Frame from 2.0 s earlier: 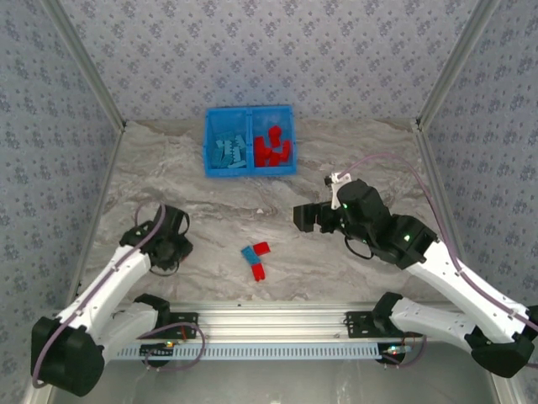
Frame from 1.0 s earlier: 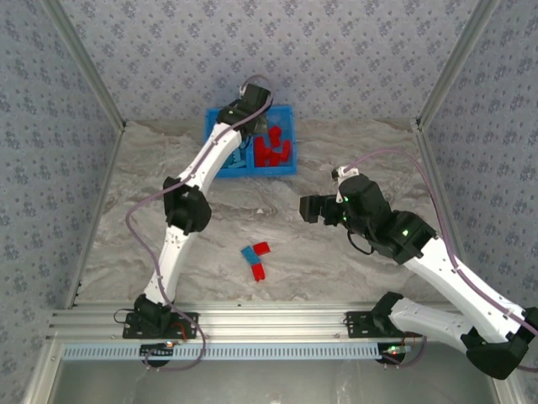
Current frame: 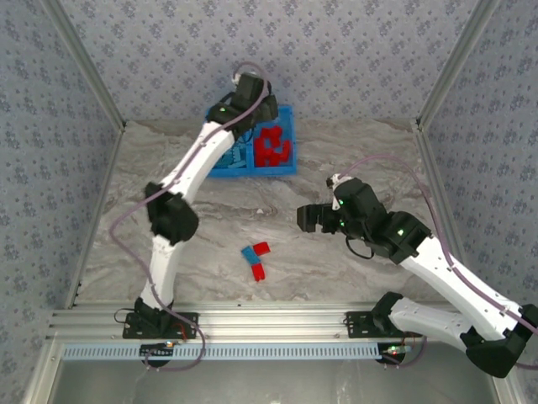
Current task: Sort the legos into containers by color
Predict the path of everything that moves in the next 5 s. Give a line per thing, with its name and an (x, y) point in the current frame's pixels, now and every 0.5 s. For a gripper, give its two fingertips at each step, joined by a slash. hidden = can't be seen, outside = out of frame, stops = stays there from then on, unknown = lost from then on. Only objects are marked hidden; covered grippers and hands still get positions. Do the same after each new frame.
blue lego brick: (250, 255) (250, 255) hidden hidden hidden hidden hidden (216, 155) stops
robot's left gripper: (247, 110)/(269, 105) (182, 180)/(212, 174) (167, 237)/(199, 238) (167, 237)/(199, 239) (170, 236)/(201, 240) (174, 235)/(201, 245) (177, 236)/(204, 245) (176, 235)/(204, 244) (179, 236)/(209, 237) (236, 238)/(267, 238) (245, 247)/(272, 244)
robot's right gripper: (301, 213)/(332, 210) (259, 254)/(284, 242) (239, 262)/(264, 249) (242, 264)/(256, 258) (234, 240)/(242, 236) (223, 146)/(233, 144) (215, 153)/(224, 150) (211, 146)/(229, 142) (270, 167)/(302, 159) (307, 224)/(338, 220) (309, 224)/(339, 220)

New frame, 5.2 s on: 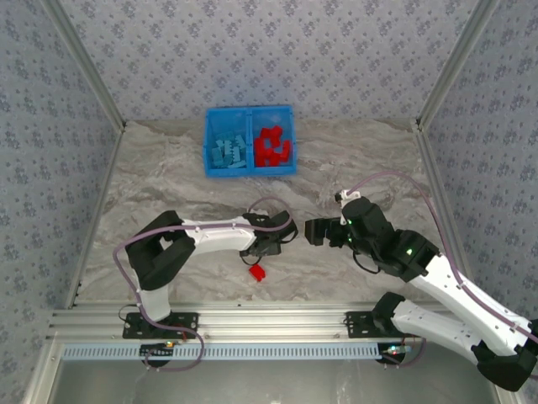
robot's left gripper: (249, 247)/(269, 245) (252, 243)/(265, 242) (266, 162)/(280, 161) (261, 135)/(273, 136) (260, 124)/(283, 125) (223, 156)/(253, 158) (181, 222)/(210, 222) (183, 242)/(210, 239) (205, 238)/(227, 240) (199, 233)/(223, 234) (200, 223)/(227, 225)
robot's right gripper: (309, 224)/(340, 221) (310, 224)/(340, 221) (310, 224)/(341, 221) (311, 224)/(342, 221) (310, 226)/(341, 223) (273, 255)/(301, 243) (248, 282)/(268, 265) (253, 276)/(259, 270) (259, 198)/(268, 195) (262, 131)/(270, 130) (259, 129)/(273, 127)

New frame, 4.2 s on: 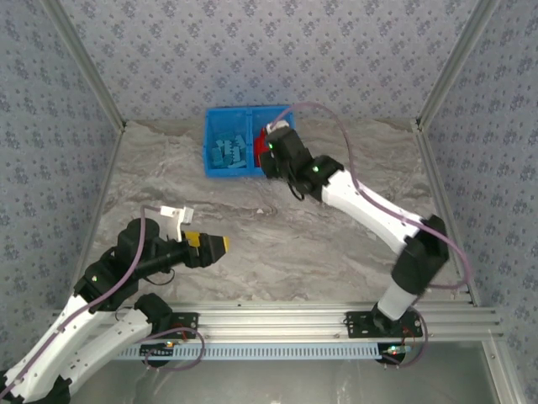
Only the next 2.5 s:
robot's left gripper: (208, 237)/(229, 240) (197, 229)/(223, 230) (195, 217)/(225, 218) (149, 206)/(184, 202) (130, 221)/(160, 211) (149, 199)/(178, 195)
robot's right gripper: (265, 158)/(275, 156) (262, 122)/(270, 121) (255, 124)/(269, 122) (302, 123)/(334, 121) (351, 205)/(382, 205) (365, 195)/(394, 198)

